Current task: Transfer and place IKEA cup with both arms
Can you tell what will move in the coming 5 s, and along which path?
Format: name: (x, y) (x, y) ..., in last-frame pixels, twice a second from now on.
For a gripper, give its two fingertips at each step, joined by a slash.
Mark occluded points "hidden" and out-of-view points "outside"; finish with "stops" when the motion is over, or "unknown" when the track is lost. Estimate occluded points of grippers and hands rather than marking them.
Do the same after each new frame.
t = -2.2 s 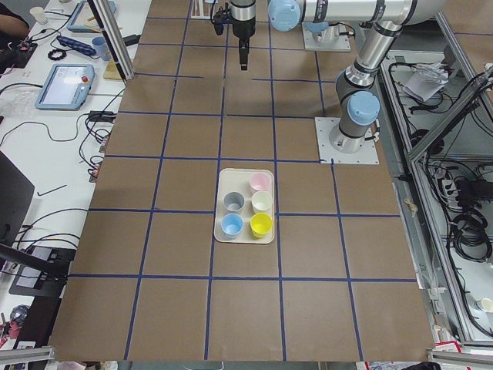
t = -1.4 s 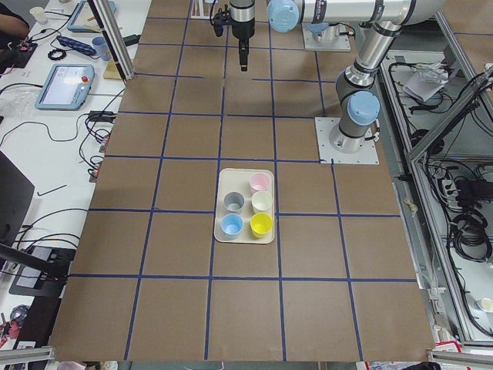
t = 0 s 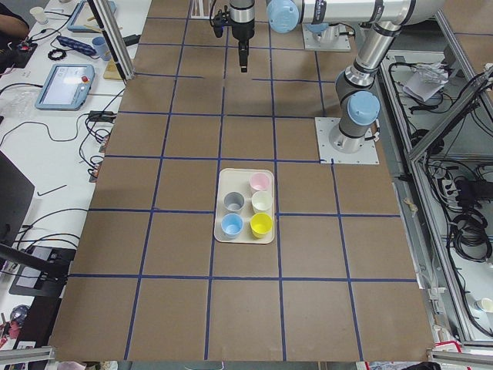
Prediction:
light blue plastic cup: hidden hidden hidden hidden (220, 5) (234, 7) (239, 6) (241, 4) (244, 3) (247, 2) (242, 3)
robot's left gripper: (244, 72)/(245, 57) (245, 71)/(245, 54) (240, 52)/(239, 30) (235, 33)/(231, 7) (233, 22)/outside (227, 17)/outside (228, 14)/outside (234, 6)/outside (239, 0)/outside outside outside
robot's right gripper: outside outside outside outside outside/(217, 3) outside/(232, 3) outside/(235, 0) stops

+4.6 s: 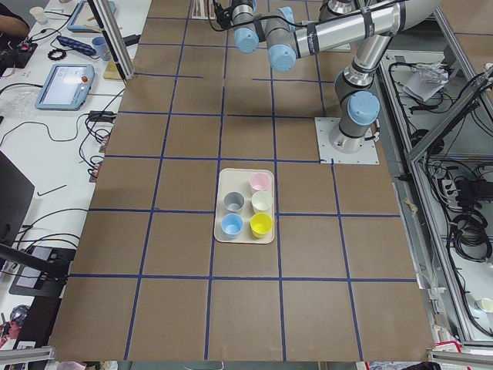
light blue plastic cup: (247, 2) (241, 4) (235, 5) (234, 8) hidden (244, 87) (241, 113) (238, 140) (234, 162) (232, 172) (230, 179)
robot's left gripper: outside outside (231, 5)/outside (223, 9)/(223, 9) (226, 41)/(225, 41) (242, 83)/(241, 82) (251, 118)/(251, 118) (243, 143)/(243, 142) (236, 159)/(236, 158) (234, 167)/(234, 167) (232, 173)/(232, 173)
robot's right gripper: outside outside outside/(229, 3) (243, 7)/(232, 10) outside outside stops

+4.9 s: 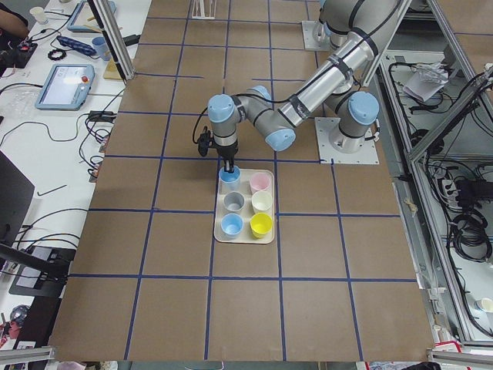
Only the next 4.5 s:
robot's left gripper: (232, 172)/(232, 172) (234, 175)/(234, 174) (236, 179)/(236, 167) (235, 168)/(237, 149) (232, 115)/(231, 98) (241, 71)/(243, 56) (253, 64)/(255, 49) stops

